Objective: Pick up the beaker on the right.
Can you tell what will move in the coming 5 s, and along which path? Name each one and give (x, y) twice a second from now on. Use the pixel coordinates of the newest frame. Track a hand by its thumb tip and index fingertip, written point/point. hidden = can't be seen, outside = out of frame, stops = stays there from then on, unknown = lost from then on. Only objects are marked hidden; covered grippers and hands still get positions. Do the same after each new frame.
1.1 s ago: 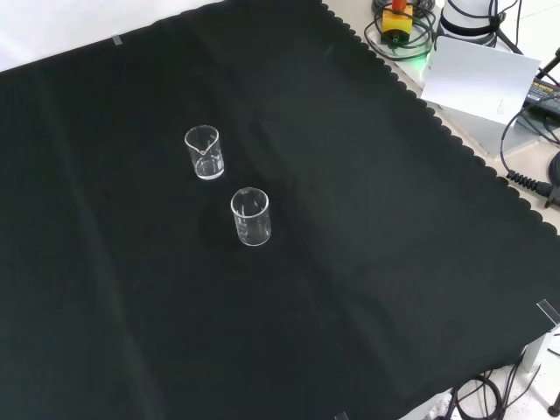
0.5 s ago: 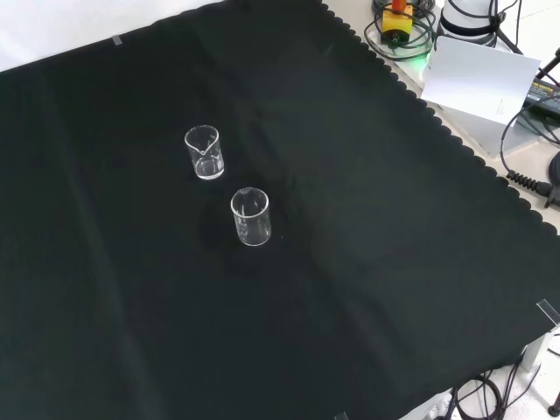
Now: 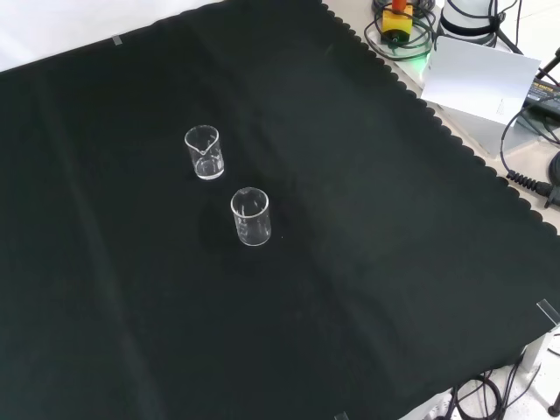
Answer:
white and black robot hand: outside outside outside (226, 39)/(171, 24) (223, 47)/(166, 31) (222, 69)/(164, 56) (226, 92)/(169, 83) (232, 111)/(176, 106) (234, 123)/(177, 119) (233, 130)/(176, 127) (233, 134)/(177, 131)

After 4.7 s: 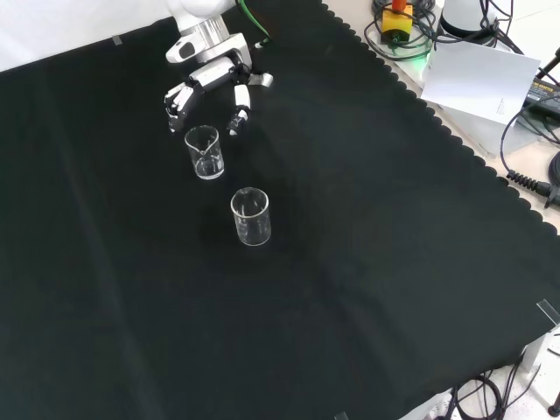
white and black robot hand: (232, 132)/(175, 129) (234, 135)/(178, 131) (232, 137)/(177, 134) (231, 139)/(176, 137) (230, 142)/(176, 140) (228, 145)/(174, 144) (229, 148)/(176, 148) (227, 150)/(175, 151) (226, 152)/(175, 153) (225, 154)/(175, 155) (223, 155)/(181, 156)

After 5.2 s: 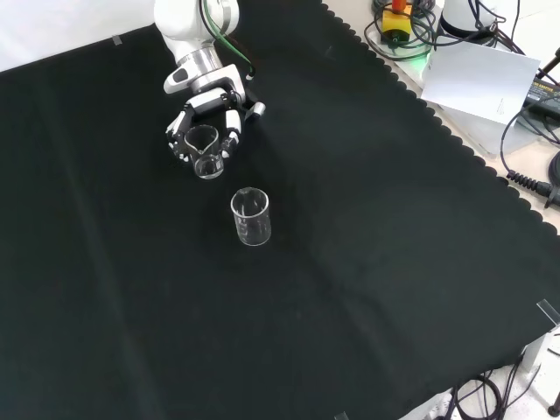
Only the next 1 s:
clear glass beaker: (205, 152) (204, 149) (202, 132)
white and black robot hand: (223, 155)/(185, 156) (222, 151)/(186, 151) (224, 136)/(182, 136)

